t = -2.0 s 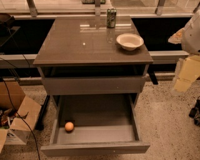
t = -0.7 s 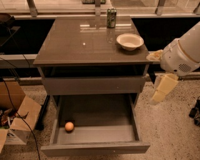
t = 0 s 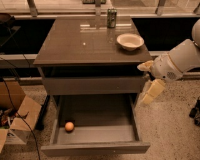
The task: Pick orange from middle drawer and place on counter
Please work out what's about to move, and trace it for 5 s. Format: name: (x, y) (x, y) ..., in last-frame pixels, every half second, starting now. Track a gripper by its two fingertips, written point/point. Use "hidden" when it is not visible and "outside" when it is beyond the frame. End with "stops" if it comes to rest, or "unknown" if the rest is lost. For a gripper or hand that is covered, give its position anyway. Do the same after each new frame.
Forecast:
robot gripper with yellow fingers: (138, 67)/(142, 105) (128, 73)/(130, 109) (114, 83)/(113, 116) (102, 91)/(101, 121) (97, 95)/(95, 123) (91, 102)/(88, 129) (86, 109)/(81, 135) (82, 111)/(75, 135) (79, 114)/(72, 137) (76, 118)/(69, 138) (71, 122)/(65, 137)

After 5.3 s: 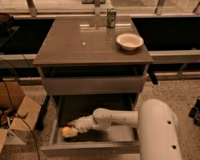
orange: (66, 131) (67, 129) (73, 122) (82, 113) (91, 104) (93, 79) (87, 59) (80, 47) (80, 42) (81, 37) (85, 32)
robot gripper with yellow fingers: (67, 124)/(63, 136) (68, 124)/(64, 134) (74, 118)/(71, 127) (83, 108)/(80, 118) (92, 99)/(89, 110) (94, 73)/(93, 85) (87, 53)/(87, 66) (79, 40)/(80, 54) (80, 35)/(80, 49) (82, 30)/(81, 44) (86, 27)/(84, 38)

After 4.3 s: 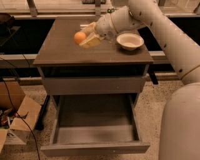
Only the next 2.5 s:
orange: (80, 38) (84, 33) (88, 34) (93, 36) (95, 38) (95, 39)
robot gripper with yellow fingers: (80, 32)/(81, 45) (85, 28)/(83, 40) (90, 29)/(87, 40) (95, 32)/(91, 42) (97, 34)/(93, 43) (98, 35)/(93, 44)

